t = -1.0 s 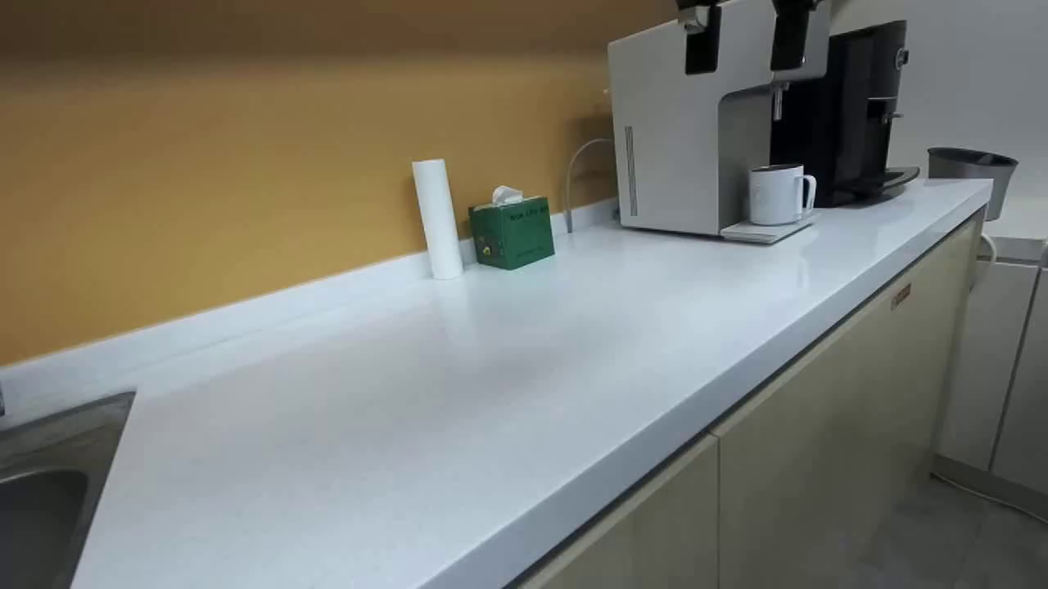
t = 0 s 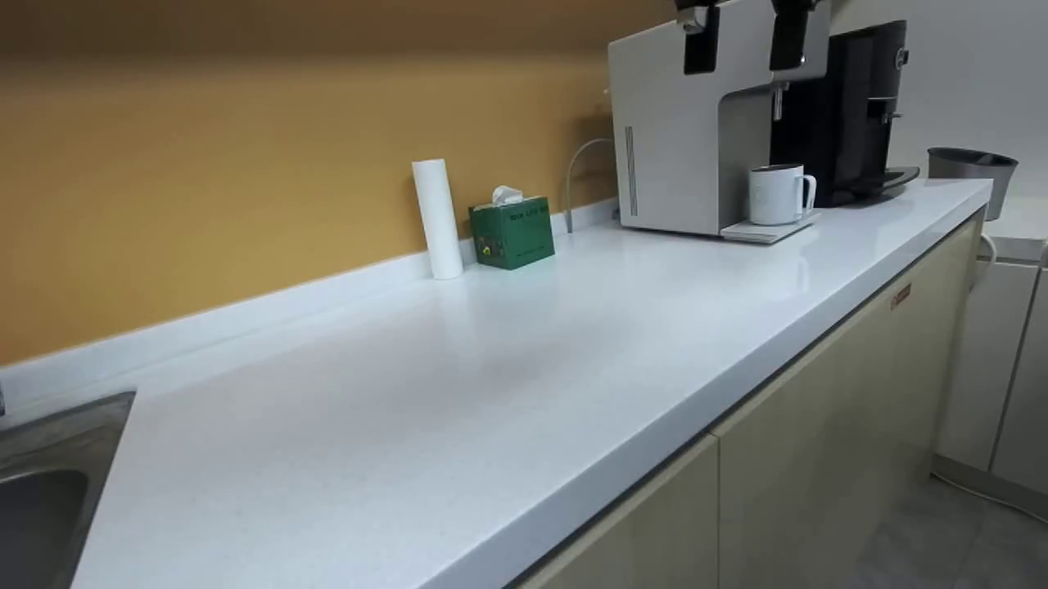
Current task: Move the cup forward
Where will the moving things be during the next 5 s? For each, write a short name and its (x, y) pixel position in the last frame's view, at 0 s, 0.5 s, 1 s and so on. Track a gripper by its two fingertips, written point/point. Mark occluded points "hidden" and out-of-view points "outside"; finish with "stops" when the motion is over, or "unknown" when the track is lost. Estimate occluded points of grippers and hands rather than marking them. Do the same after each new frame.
black robot gripper: (699, 70)/(786, 67) (698, 57)/(779, 54) (761, 54)/(838, 46) (787, 62)/(863, 57) (813, 73)/(883, 80) (818, 96)/(884, 103) (824, 125)/(892, 131) (809, 140)/(872, 143) (806, 154)/(866, 155) (798, 170)/(851, 168) (789, 187)/(837, 180)

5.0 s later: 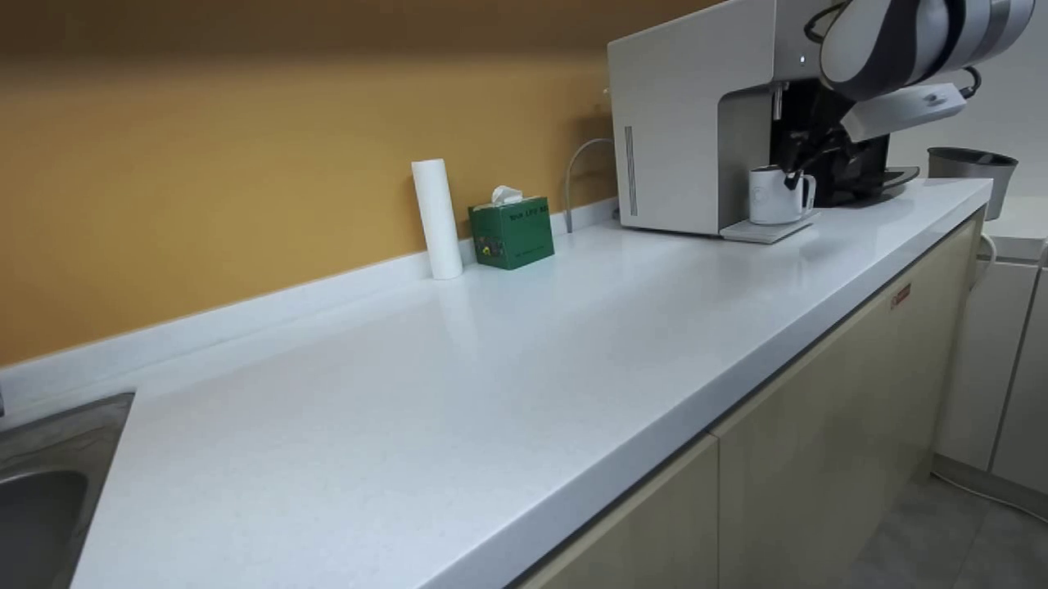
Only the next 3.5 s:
white mug with dark rim: (778, 195) (777, 195) (783, 193) (792, 195) (835, 200) (849, 213) stops
black robot gripper: (789, 187)/(837, 180) (787, 185)/(806, 180) (796, 183)/(804, 180) (807, 185)/(815, 181) (853, 189)/(860, 187) (867, 205)/(879, 200) (858, 207)/(898, 197) (860, 196)/(923, 180)

